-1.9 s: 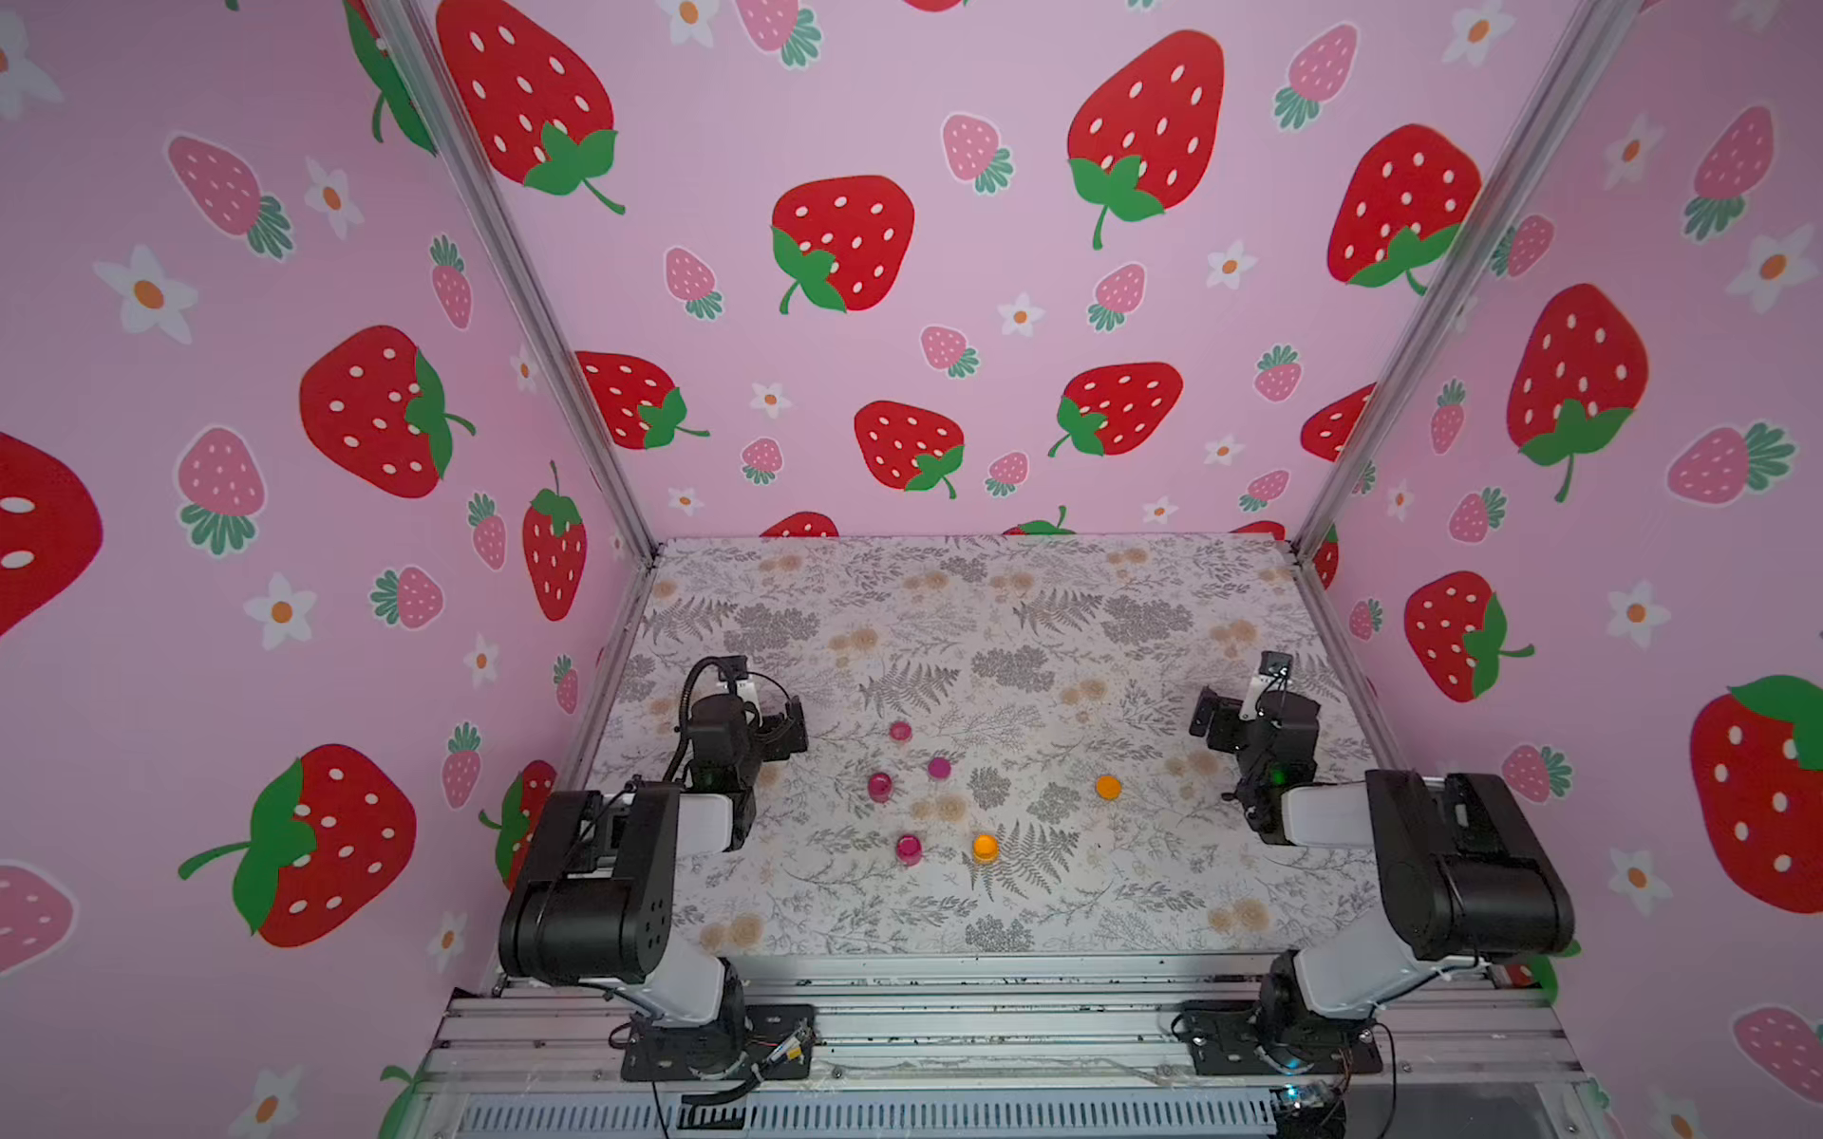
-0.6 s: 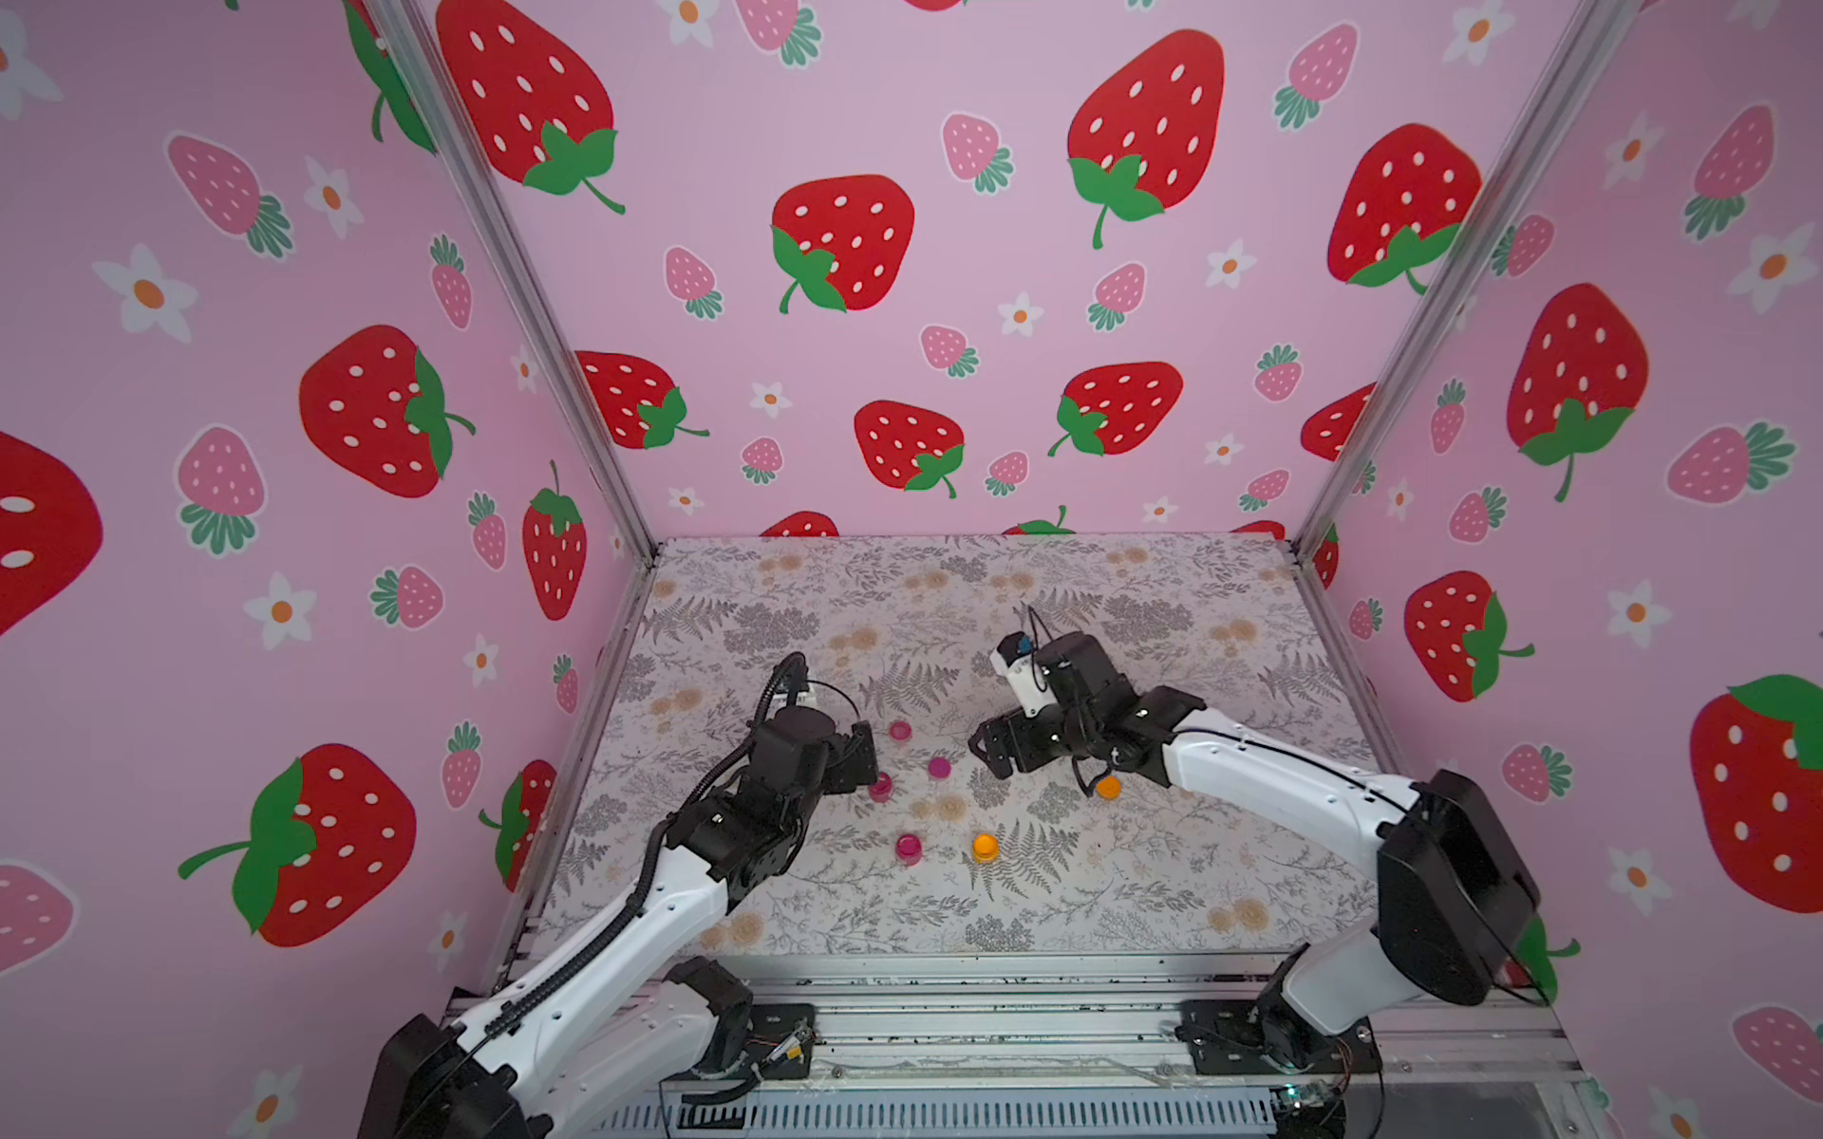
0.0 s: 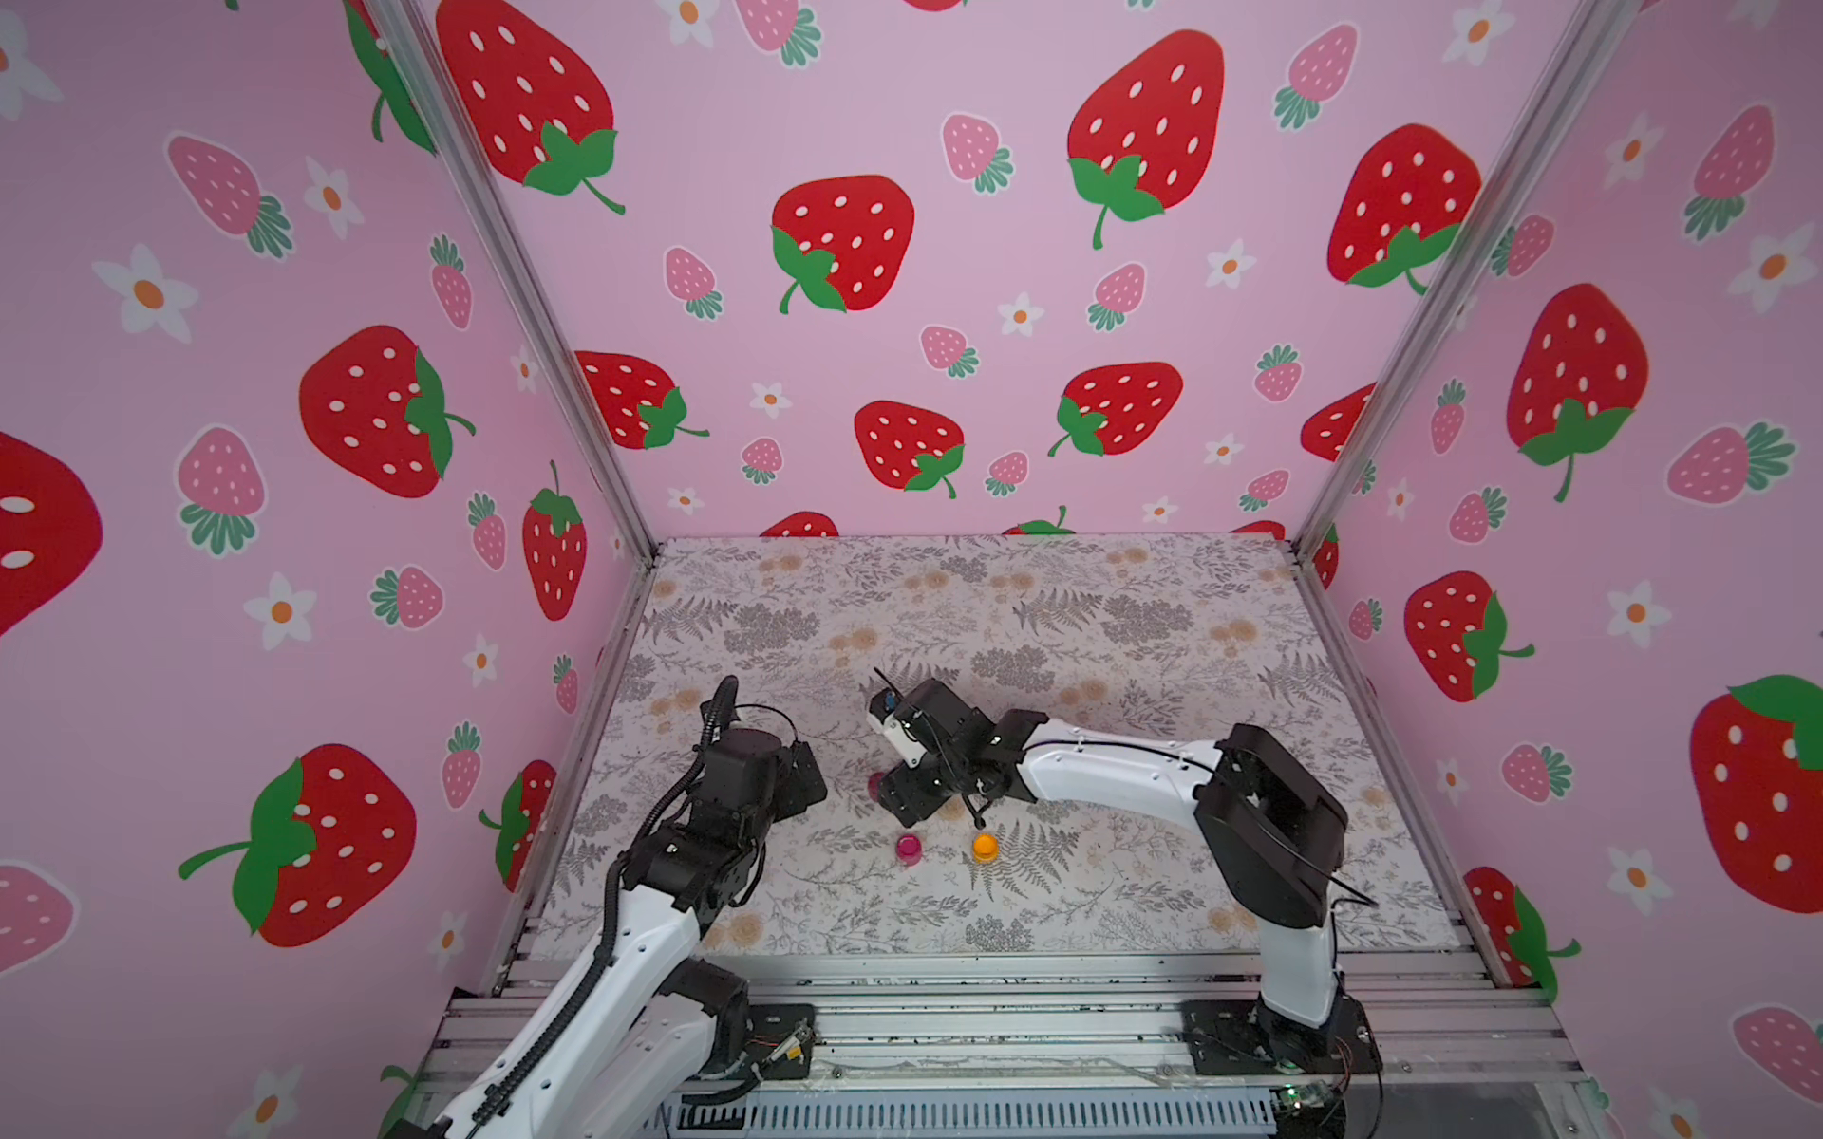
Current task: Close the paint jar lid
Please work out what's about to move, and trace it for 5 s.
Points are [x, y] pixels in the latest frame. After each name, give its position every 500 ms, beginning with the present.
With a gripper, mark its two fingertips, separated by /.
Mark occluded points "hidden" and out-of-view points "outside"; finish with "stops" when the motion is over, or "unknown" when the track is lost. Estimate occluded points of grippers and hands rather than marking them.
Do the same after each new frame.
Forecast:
pink paint jar: [880, 783] hidden hidden hidden hidden [967, 689] [942, 733] [931, 749] [923, 753] stops
robot's left gripper: [736, 773]/[806, 749] [731, 782]/[800, 756] [731, 783]/[799, 756] [735, 781]/[803, 756] [815, 734]/[873, 745] [899, 730]/[943, 775] [901, 728]/[942, 770] [902, 732]/[938, 769] stops
robot's right gripper: [882, 796]/[922, 764] [871, 795]/[904, 766] [866, 793]/[893, 770] [874, 789]/[890, 775] [917, 731]/[934, 722] [960, 681]/[975, 678] [936, 726]/[950, 726] [926, 740]/[938, 740] [917, 751]/[929, 751] stops

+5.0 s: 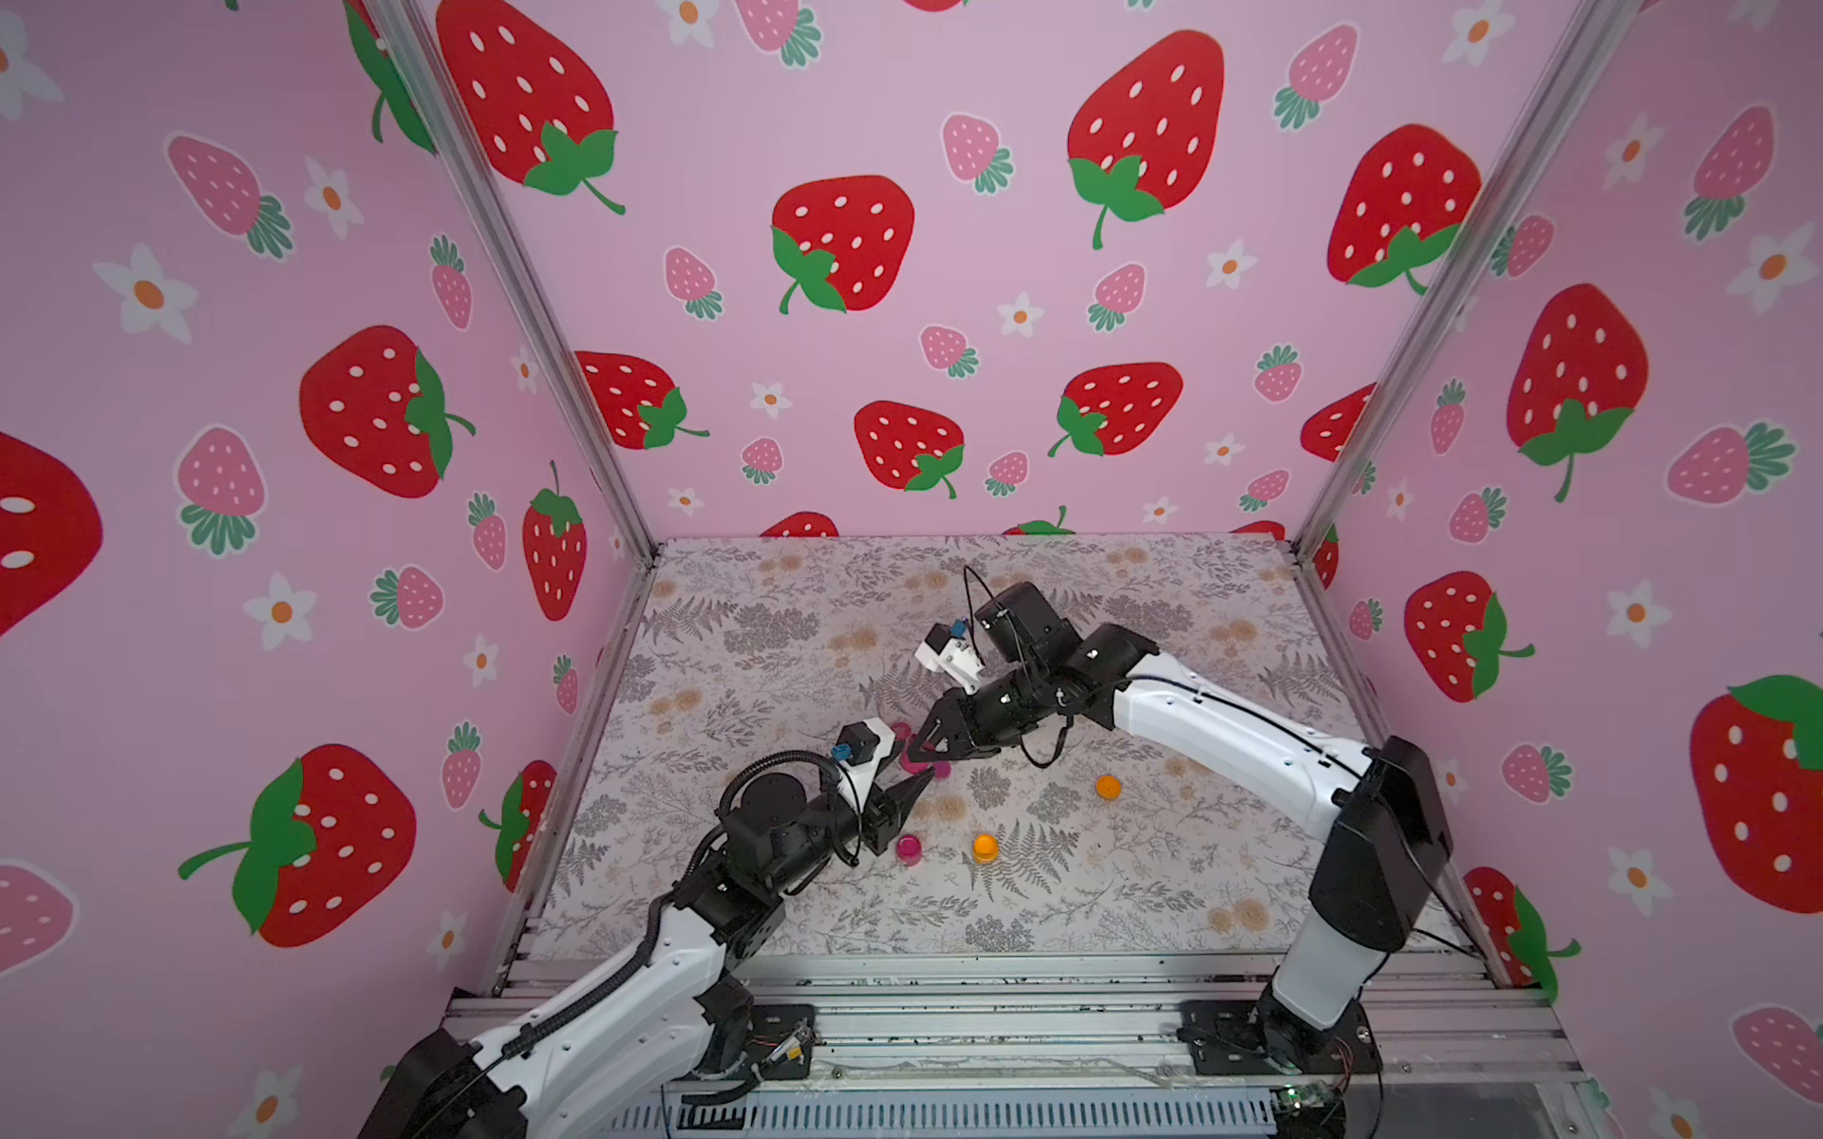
pink paint jar: [914, 760] [911, 763] [908, 760] [898, 750] [865, 724] [844, 720] [840, 723] [840, 726] [842, 726] stops
robot's left gripper: [906, 743]/[930, 767] [909, 751]/[925, 767] [906, 751]/[922, 767] [895, 743]/[912, 758] [864, 719]/[883, 733] stops
robot's right gripper: [910, 756]/[922, 755] [907, 760]/[921, 759] [899, 767]/[935, 762] [957, 673]/[1006, 671] [929, 729]/[977, 717] [905, 749]/[937, 730] [903, 735]/[928, 720] [896, 730]/[920, 715] [891, 726]/[911, 713] [893, 726]/[911, 715] [918, 716]/[938, 708]

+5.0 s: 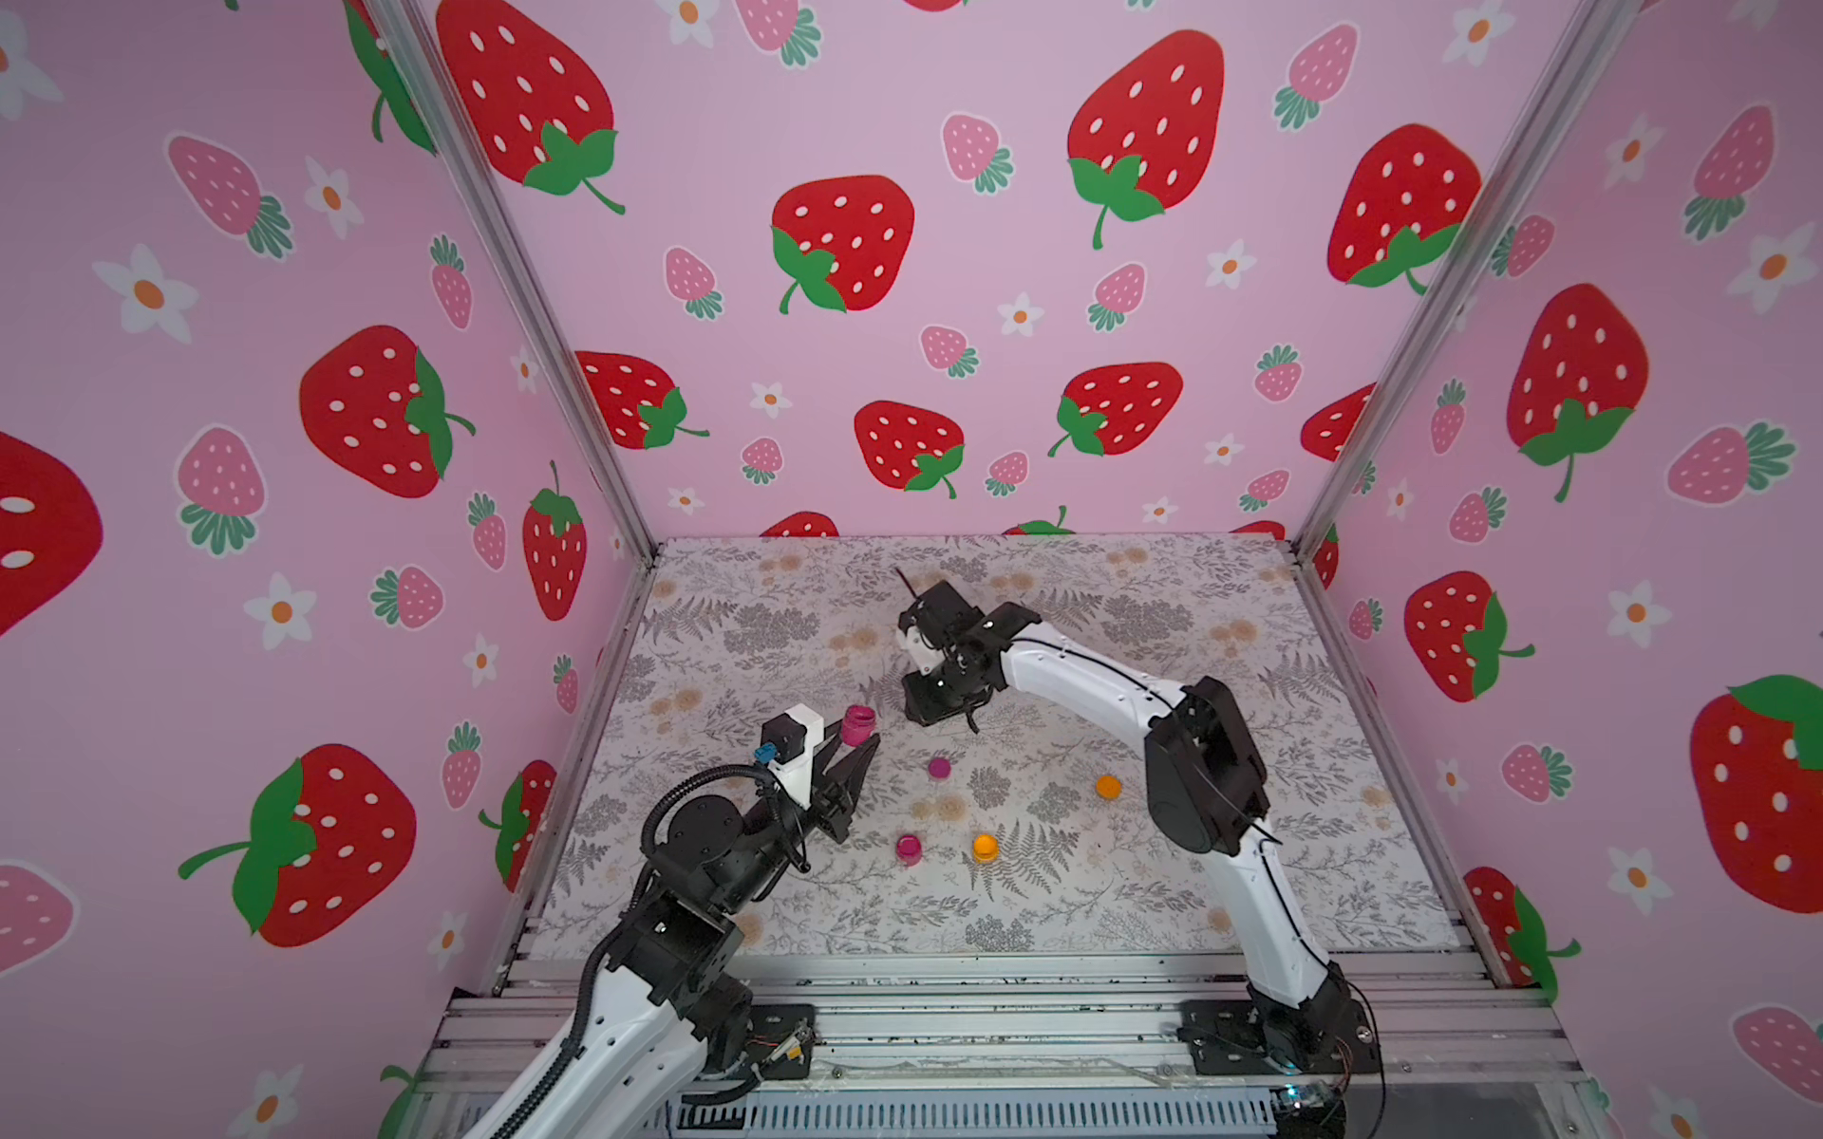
pink paint jar: [857, 726] [923, 723] [974, 715] [986, 718] [985, 724] [983, 730] [983, 736] [982, 742] [980, 754] [971, 777] [957, 760]
pink jar lid: hidden [1025, 629] [1017, 649] [997, 687] [994, 696] [991, 707] [991, 715] [991, 725] [991, 739] [983, 763] [963, 746]
robot's left gripper: [857, 722]/[877, 737] [922, 722]/[938, 740] [976, 711]/[988, 732] [986, 715]/[998, 736] [986, 720]/[999, 742] [984, 723]/[996, 744] [985, 725]/[996, 745] [989, 733]/[999, 752] [989, 747]/[997, 766] [984, 769]/[992, 787] [965, 750]/[976, 767]
robot's right gripper: [924, 710]/[943, 702] [1016, 631]/[1033, 632] [1012, 650]/[1024, 651] [993, 690]/[1006, 689] [993, 701]/[1005, 699] [989, 707]/[1000, 706] [989, 715]/[999, 714] [990, 725]/[999, 720] [990, 743]/[994, 733] [980, 768]/[984, 755] [968, 764]/[976, 755]

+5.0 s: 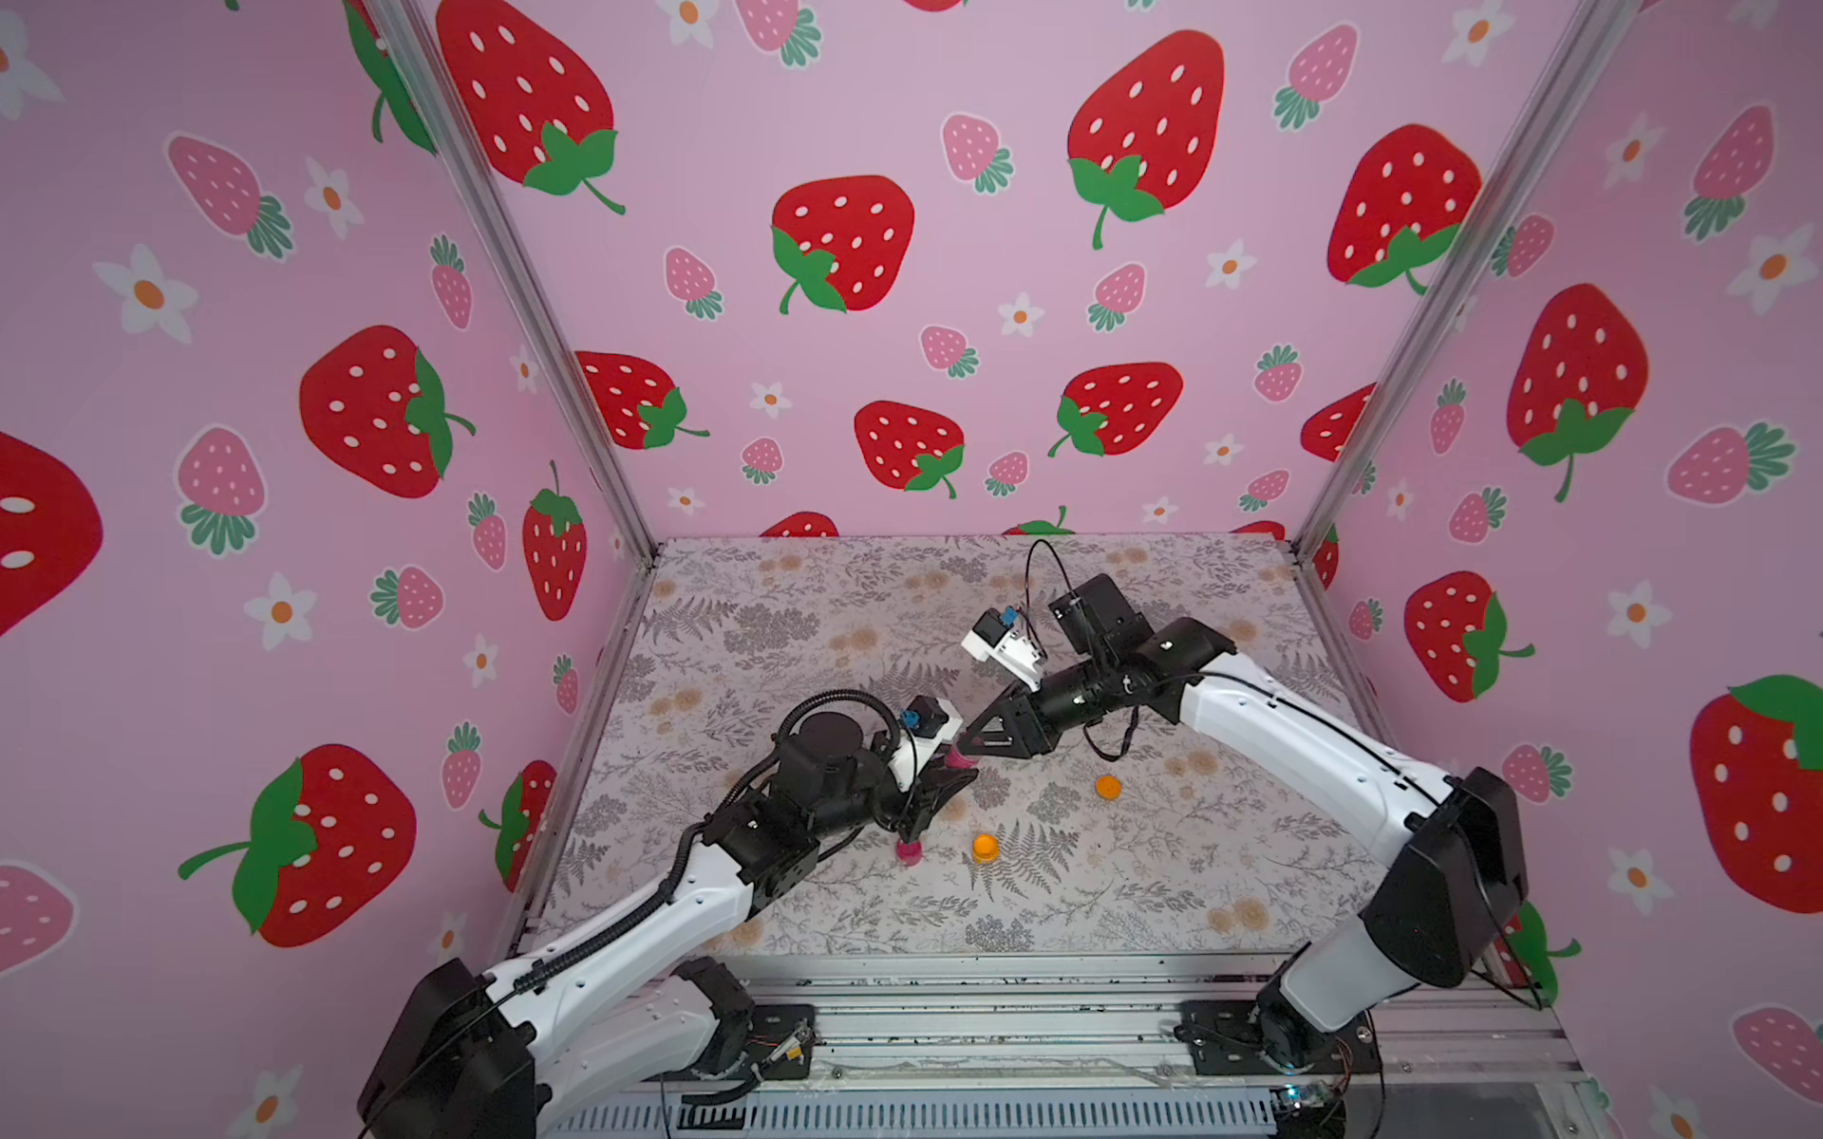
pink paint jar: [957, 760] [937, 746] [949, 729] [974, 709] [994, 703] stops
pink jar lid: [963, 746] [943, 726] [954, 718] [977, 695] [997, 689] stops
robot's left gripper: [965, 751]/[976, 767] [942, 729]/[955, 744] [952, 712]/[966, 728] [979, 704]/[992, 720] [999, 700]/[1012, 715] stops
robot's right gripper: [968, 764]/[976, 755] [943, 741]/[957, 737] [942, 737]/[969, 733] [995, 698]/[1032, 700] [1061, 641]/[1076, 657] [1024, 653]/[1020, 691] [1016, 667]/[1013, 706] stops

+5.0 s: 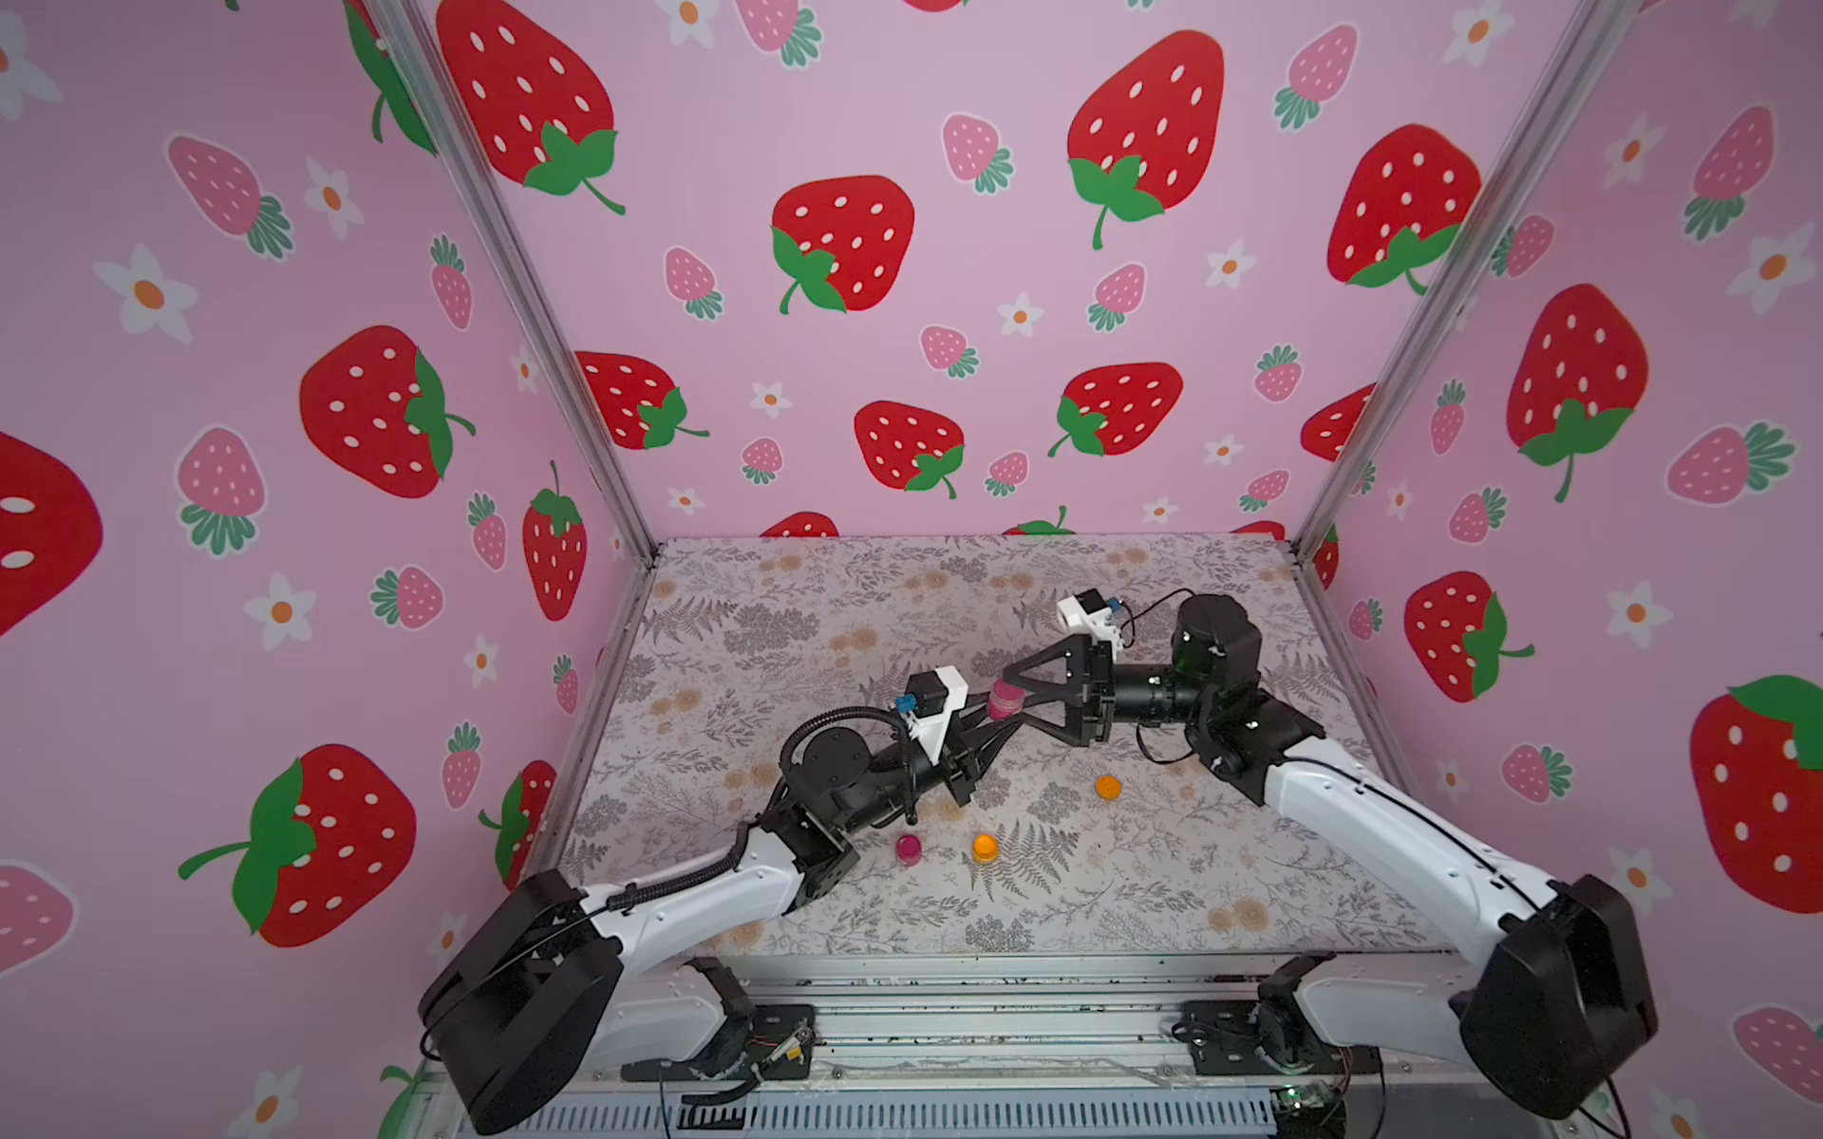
robot's left gripper: [1009, 698]/[1021, 714] [1014, 710]/[1025, 728] [1014, 714]/[1025, 731] [1014, 712]/[1025, 730] [1014, 714]/[1025, 732] [1013, 715]/[1024, 732] [1008, 723]/[1018, 741] [1005, 727]/[1014, 745] [1007, 747]/[1014, 766] [1000, 731]/[1009, 750] [978, 693]/[992, 709]
robot's right gripper: [1009, 672]/[1011, 707] [1045, 695]/[1069, 675] [1011, 724]/[1035, 688] [1004, 721]/[1028, 692] [1002, 716]/[1023, 691] [1004, 714]/[1015, 699] [1008, 740]/[1011, 720] [1007, 750]/[1008, 730] [1013, 774]/[1009, 751] [1006, 767]/[1004, 745] [982, 727]/[990, 710]

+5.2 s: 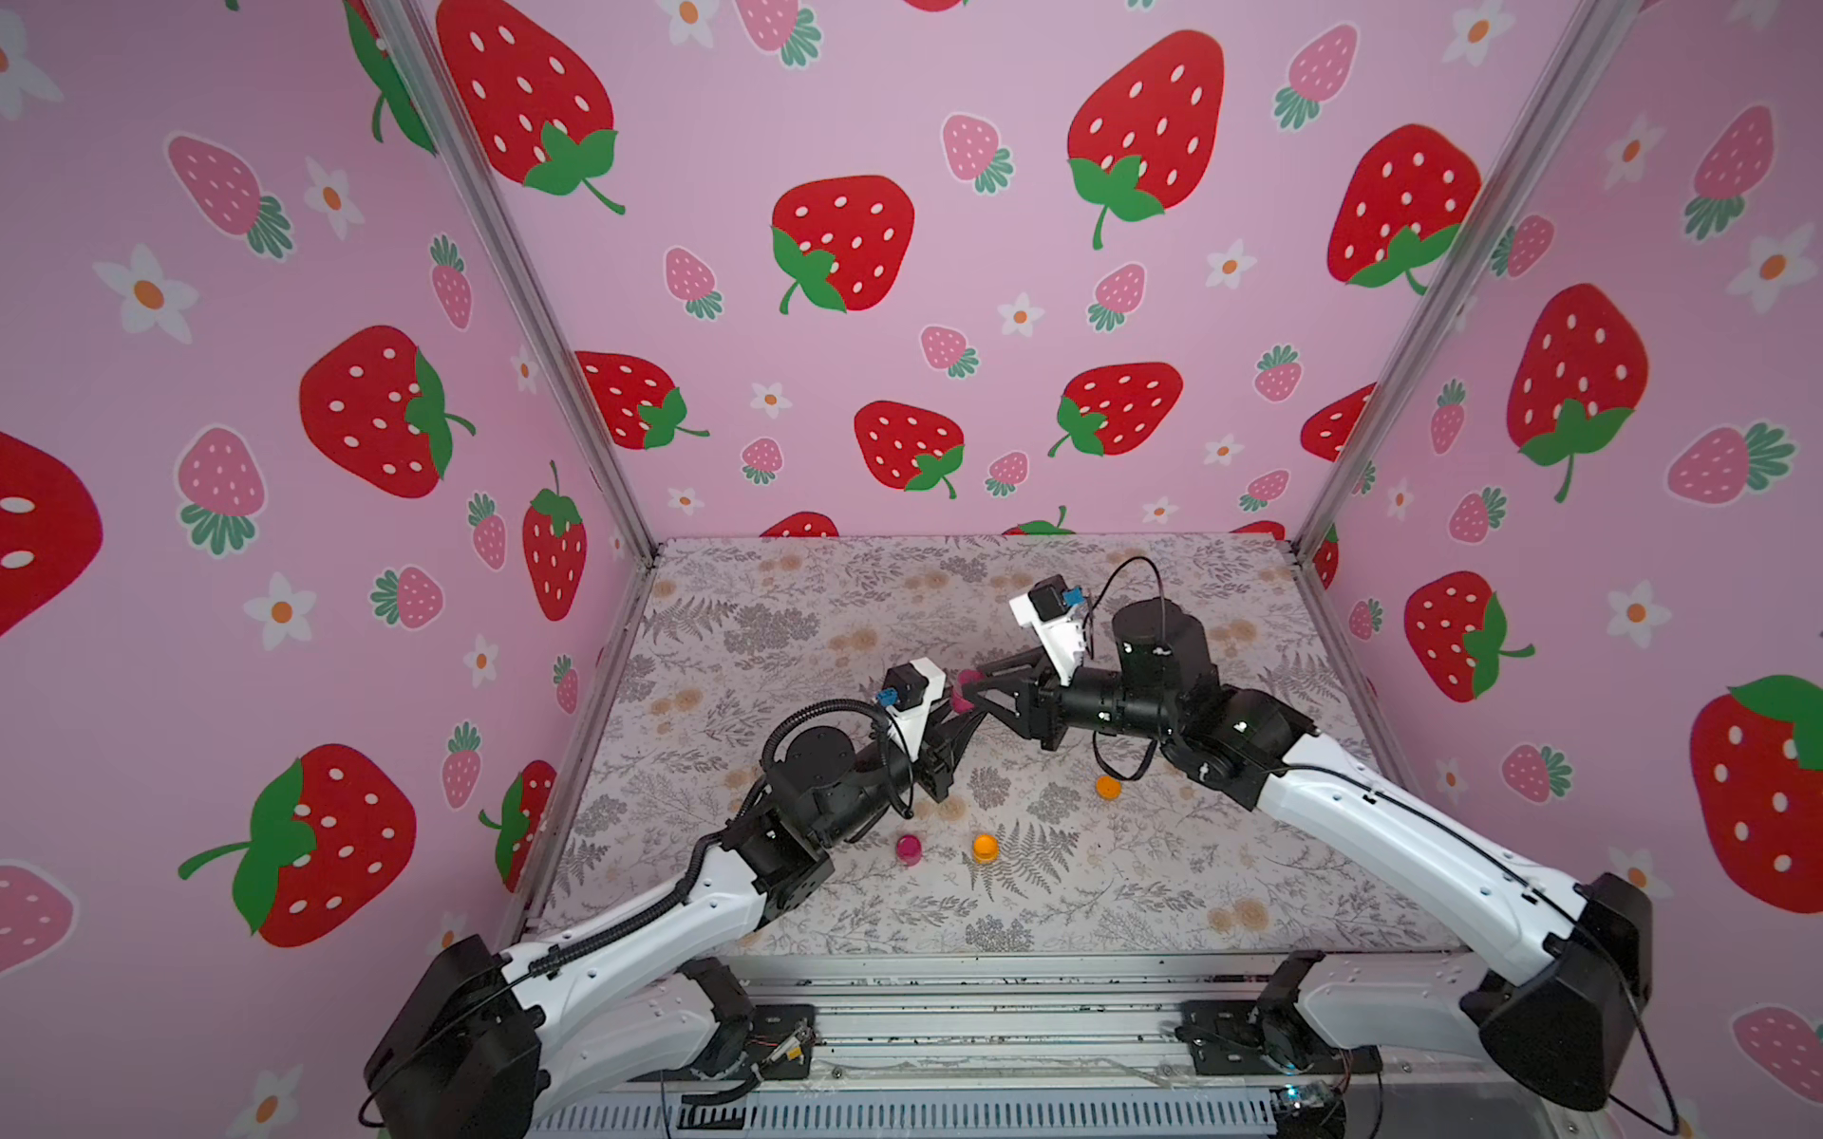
robot's right gripper: [973, 716]/[984, 703] [966, 709]/[979, 698] [973, 748]/[1000, 726] [1019, 674]/[1042, 671] [987, 637]/[985, 666] [972, 652]/[968, 685] stops

